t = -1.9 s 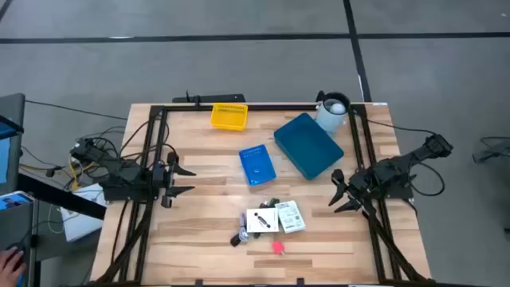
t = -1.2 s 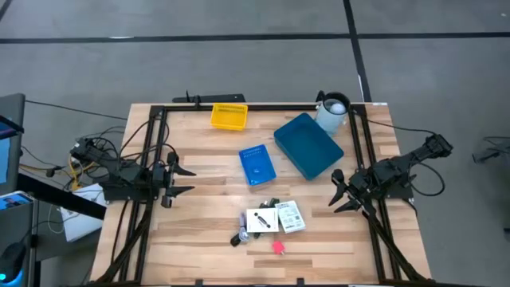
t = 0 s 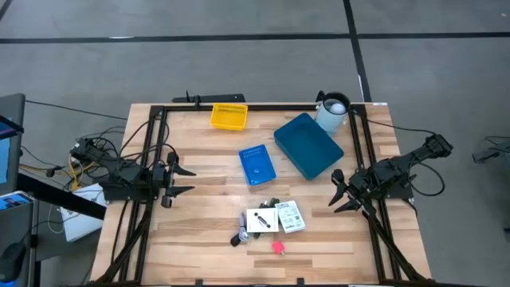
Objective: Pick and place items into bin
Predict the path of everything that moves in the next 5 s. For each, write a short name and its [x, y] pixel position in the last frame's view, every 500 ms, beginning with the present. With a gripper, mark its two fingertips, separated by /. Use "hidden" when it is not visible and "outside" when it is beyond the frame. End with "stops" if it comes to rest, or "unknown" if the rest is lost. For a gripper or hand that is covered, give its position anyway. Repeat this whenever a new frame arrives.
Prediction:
robot's right gripper: [333, 212]/[329, 206] [333, 212]/[329, 206] [333, 212]/[329, 206] [333, 212]/[329, 206] [333, 212]/[329, 206] [333, 212]/[329, 206] [333, 211]/[329, 206] [335, 207]/[330, 201] [328, 202]/[324, 194] [326, 205]/[324, 194] [323, 219]/[321, 207]

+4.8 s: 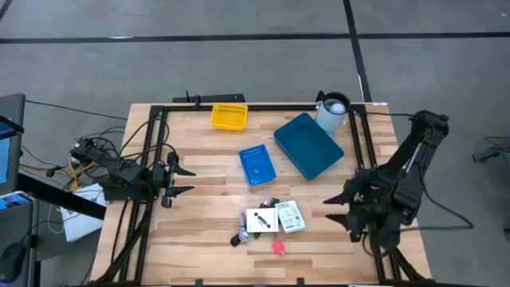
robot's right gripper: [325, 215]/[323, 203] [320, 222]/[318, 211] [312, 234]/[311, 224] [307, 242]/[306, 231] [301, 236]/[300, 225] [298, 234]/[297, 222] [298, 233]/[297, 221] stops

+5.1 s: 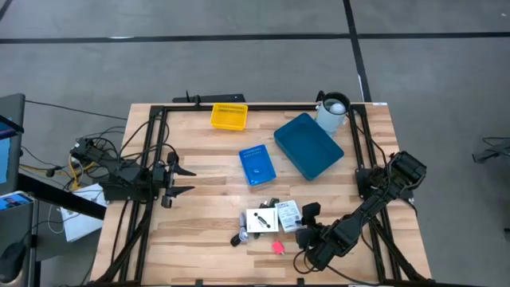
white printed box: [290, 217] [289, 216] [289, 215] [291, 213] [292, 211] [293, 210] [294, 209] [295, 208] [294, 209] [292, 209] [286, 198]
robot's right gripper: [297, 229]/[296, 222] [297, 228]/[296, 222] [297, 227]/[296, 222] [299, 224]/[298, 219] [300, 222]/[300, 217] [300, 220]/[300, 217] [301, 218]/[301, 216] [302, 218]/[302, 215] [302, 218]/[302, 216] [300, 218]/[300, 215] [295, 207]/[295, 205]

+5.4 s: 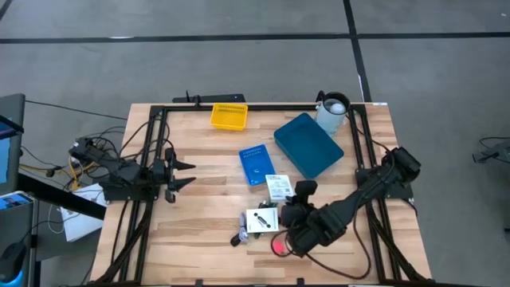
white printed box: [280, 188] [269, 184] [258, 180] [259, 180] [261, 179] [261, 181] [259, 184] [255, 186] stops
robot's left gripper: [196, 167]/[197, 177] [201, 166]/[203, 177] [218, 171]/[220, 181] [240, 176]/[241, 186] [248, 170]/[248, 180] [248, 170]/[248, 180] [247, 171]/[248, 181] [249, 173]/[250, 183] [249, 173]/[250, 183] [249, 178]/[249, 180] [250, 177]/[250, 179]
robot's right gripper: [286, 199]/[286, 196] [274, 193]/[274, 190] [267, 190]/[267, 187] [266, 191]/[266, 187] [266, 191]/[266, 188] [267, 192]/[267, 189] [266, 194]/[266, 191] [262, 196]/[262, 193] stops

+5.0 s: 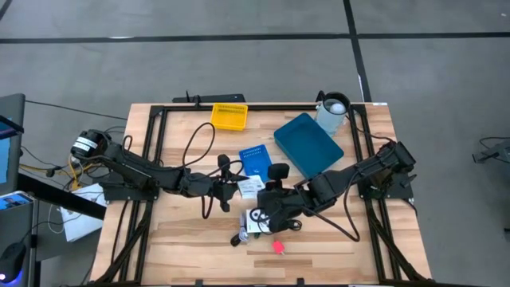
white printed box: [252, 187] [252, 183] [249, 172] [226, 136] [228, 118] [229, 114] [229, 115] [229, 116] stops
robot's left gripper: [250, 177]/[250, 179] [249, 175]/[249, 176] [241, 164]/[241, 166] [216, 130]/[217, 132] [217, 110]/[218, 112] [218, 110]/[217, 112] [217, 110]/[217, 112] [218, 112]/[217, 114] stops
robot's right gripper: [260, 198]/[260, 193] [266, 201]/[265, 187] [284, 189]/[286, 176] [292, 183]/[294, 171] [292, 178]/[294, 166] stops

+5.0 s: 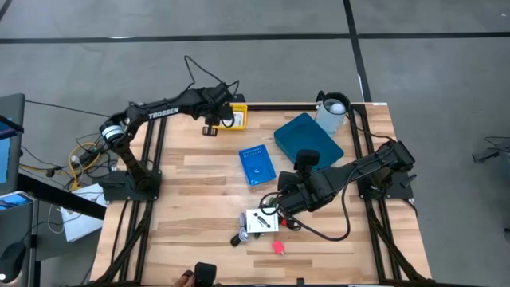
robot's left gripper: [218, 112]/[217, 118] [217, 117]/[217, 123] [209, 123]/[210, 129] [211, 152]/[212, 158] [216, 184]/[216, 191] [223, 180]/[221, 184] [232, 192]/[229, 194] [234, 195]/[229, 197] [237, 195]/[231, 197] [230, 185]/[227, 191] [231, 196]/[229, 205]
robot's right gripper: [294, 177]/[296, 167] [296, 191]/[297, 180] [291, 214]/[294, 203] [291, 235]/[295, 224] [294, 236]/[298, 225] [295, 230]/[300, 219] [296, 227]/[301, 217] [293, 221]/[299, 211] stops

